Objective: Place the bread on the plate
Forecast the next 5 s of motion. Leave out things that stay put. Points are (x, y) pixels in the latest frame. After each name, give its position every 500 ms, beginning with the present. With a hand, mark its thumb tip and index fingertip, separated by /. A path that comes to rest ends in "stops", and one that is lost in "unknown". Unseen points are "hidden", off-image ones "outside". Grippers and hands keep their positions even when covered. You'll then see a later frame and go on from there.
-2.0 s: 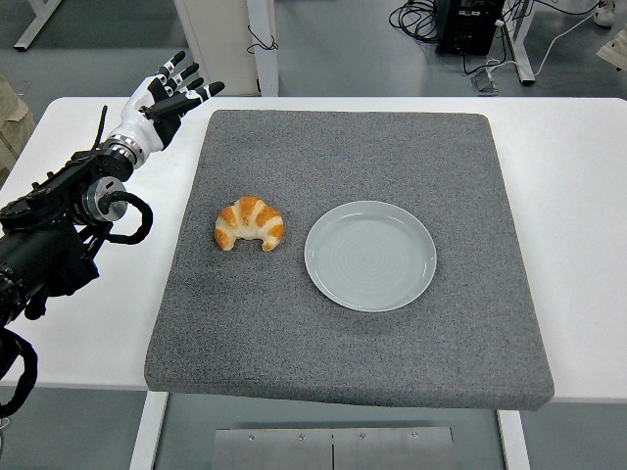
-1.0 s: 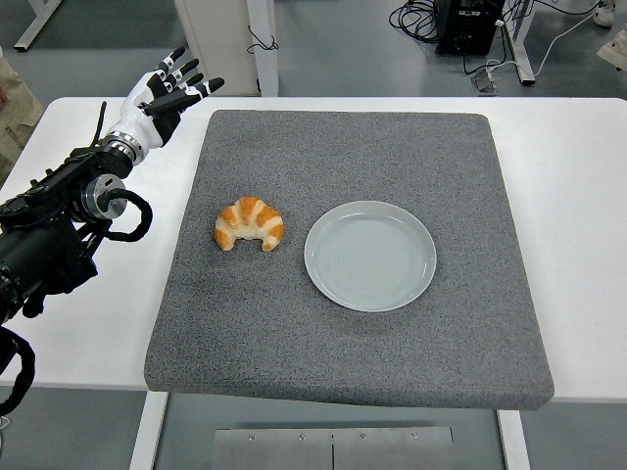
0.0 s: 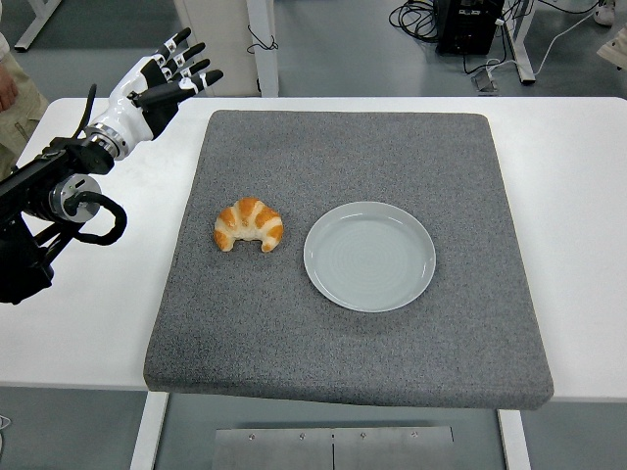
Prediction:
croissant bread: (249, 222) (249, 222) (249, 222) (249, 222) (249, 222) (249, 222) (249, 222) (249, 221) (250, 215) (250, 202) (246, 178)
white and black robot hand: (221, 73)/(189, 30) (232, 98)/(207, 31) (250, 164)/(243, 70) (248, 221)/(263, 128) (238, 238)/(258, 150) (243, 246)/(263, 163) (260, 246)/(274, 166) (261, 243)/(275, 168) (261, 234)/(277, 181) (260, 219)/(275, 186) (257, 194)/(272, 161)

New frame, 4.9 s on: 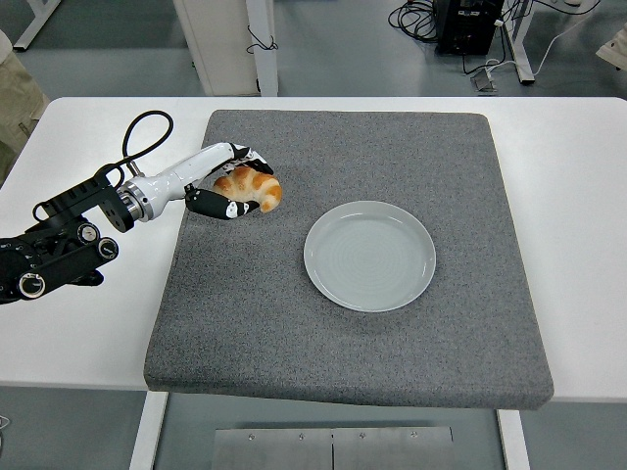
croissant bread: (247, 189) (244, 136) (248, 82) (265, 41) (349, 68) (401, 112) (407, 173) (390, 215) (394, 241) (380, 253) (378, 253)
white and black robot hand: (258, 205)/(272, 172) (256, 153)/(273, 118) (260, 102)/(280, 64) (278, 63)/(303, 21) (358, 91)/(390, 50) (409, 133)/(447, 97) (411, 192)/(450, 165) (395, 232)/(428, 208) (398, 258)/(430, 235) (386, 269)/(414, 246) (384, 269)/(410, 245)

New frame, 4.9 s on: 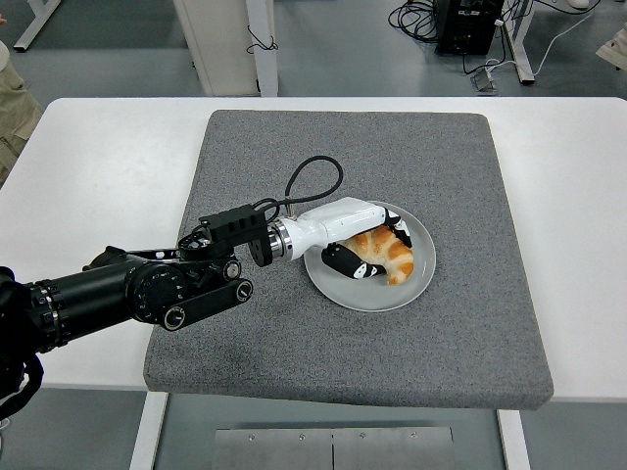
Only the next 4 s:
white and black robot hand: (384, 270)/(410, 246) (382, 266)/(408, 243) (372, 252)/(409, 184) (373, 218)/(404, 124) (385, 173)/(397, 69) (370, 119)/(360, 28) (326, 71)/(296, 4) (267, 71)/(224, 19) (245, 70)/(203, 32)

